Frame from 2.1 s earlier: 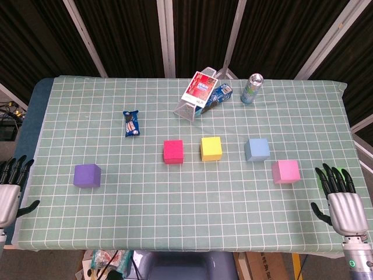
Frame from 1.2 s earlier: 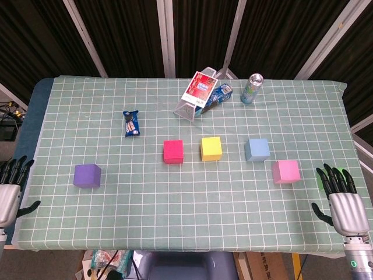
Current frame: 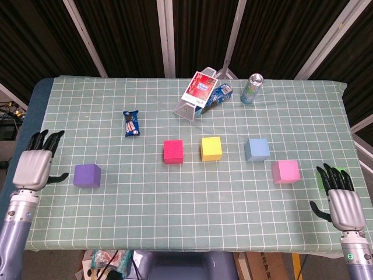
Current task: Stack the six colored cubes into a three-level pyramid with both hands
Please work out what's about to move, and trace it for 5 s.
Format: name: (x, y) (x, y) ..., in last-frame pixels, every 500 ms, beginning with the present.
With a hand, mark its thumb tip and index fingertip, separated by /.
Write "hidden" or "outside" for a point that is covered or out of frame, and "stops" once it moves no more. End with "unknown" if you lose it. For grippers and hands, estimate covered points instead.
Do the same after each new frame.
red cube: (173, 152) (173, 152) (173, 152) (173, 152) (173, 152) (174, 151) (176, 150) (181, 150) (185, 150) (188, 150) (190, 150)
left hand: (68, 174)/(64, 131) (111, 159)/(113, 118) (145, 158)/(151, 119) (161, 160)/(166, 123) (168, 161)/(173, 125) (173, 160)/(178, 126) (175, 158)/(180, 126) (180, 158)/(185, 126) (185, 159)/(189, 127) (187, 159)/(192, 127) (189, 159)/(194, 127)

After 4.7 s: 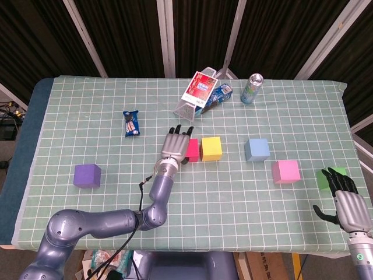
left hand: (188, 159)/(193, 127) (190, 160)/(195, 127) (192, 159)/(197, 127) (193, 159)/(197, 127) (193, 161)/(198, 128) (191, 163)/(197, 128) (186, 162)/(191, 126) (178, 156)/(183, 120) (177, 152)/(183, 118) (183, 155)/(189, 121) (180, 154)/(187, 121)

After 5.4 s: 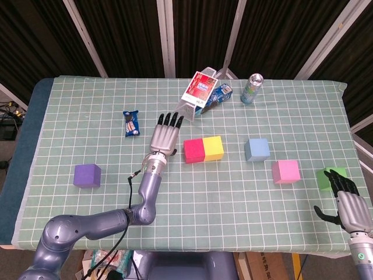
left hand: (176, 150)/(182, 117) (182, 147)/(189, 117) (183, 145)/(190, 115) (184, 144)/(192, 114) (185, 144)/(194, 114) (186, 144)/(195, 114) (187, 144)/(196, 113) (186, 143)/(194, 113) (179, 140)/(186, 110) (156, 142)/(157, 106) (112, 155)/(105, 112)
right hand: (315, 206)/(324, 171) (315, 206)/(325, 171) (315, 207)/(325, 172) (316, 207)/(325, 172) (316, 207)/(326, 172) (317, 208)/(327, 173) (317, 207)/(327, 173) (318, 207)/(328, 172) (318, 206)/(328, 172) (318, 205)/(329, 170) (311, 197)/(320, 161)

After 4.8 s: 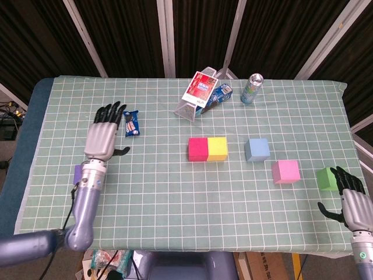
light blue cube: (257, 150) (257, 150) (257, 150) (257, 150) (257, 150) (257, 150) (249, 147) (241, 147) (238, 148) stops
left hand: (129, 148)/(125, 105) (87, 166)/(76, 121) (83, 165)/(68, 120) (82, 165)/(67, 119) (83, 165)/(67, 120) (82, 164)/(66, 119) (82, 164)/(65, 118) (82, 163)/(65, 118) (81, 163)/(63, 118) stops
right hand: (319, 203)/(330, 168) (298, 188)/(304, 152) (264, 170)/(259, 137) (257, 164)/(249, 133) (257, 162)/(250, 133) (257, 159)/(250, 130) (250, 155)/(241, 126) (243, 155)/(233, 126) (239, 157)/(230, 128) (237, 156)/(227, 128) (236, 156)/(227, 127)

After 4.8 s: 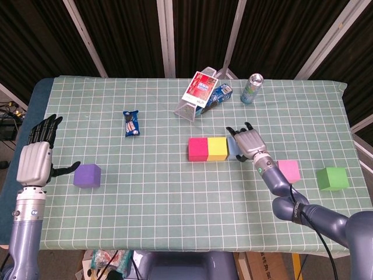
right hand: (237, 156)/(227, 127) (236, 156)/(226, 127) (235, 156)/(225, 127) (235, 156)/(225, 127) (235, 156)/(225, 128) (235, 157)/(225, 128) (234, 157)/(224, 129) (233, 158)/(224, 129) (236, 158)/(227, 128) (247, 157)/(240, 127) (258, 159)/(253, 127)

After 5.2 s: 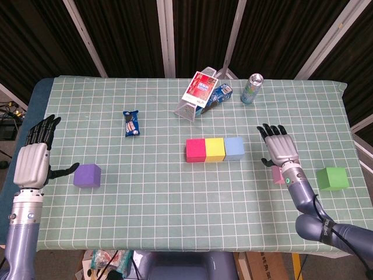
pink cube: (286, 171) (286, 171) (286, 171) (285, 171) (284, 171) (284, 171) (284, 171) (280, 172) (269, 152) (247, 139) (233, 140)
right hand: (262, 159)/(258, 127) (279, 170)/(276, 136) (285, 184)/(281, 151) (286, 184)/(283, 152) (280, 178)/(276, 146) (282, 183)/(277, 152) (289, 183)/(287, 152) (284, 182)/(282, 150) (275, 163)/(270, 130) (255, 148)/(242, 116) (242, 148)/(226, 118)

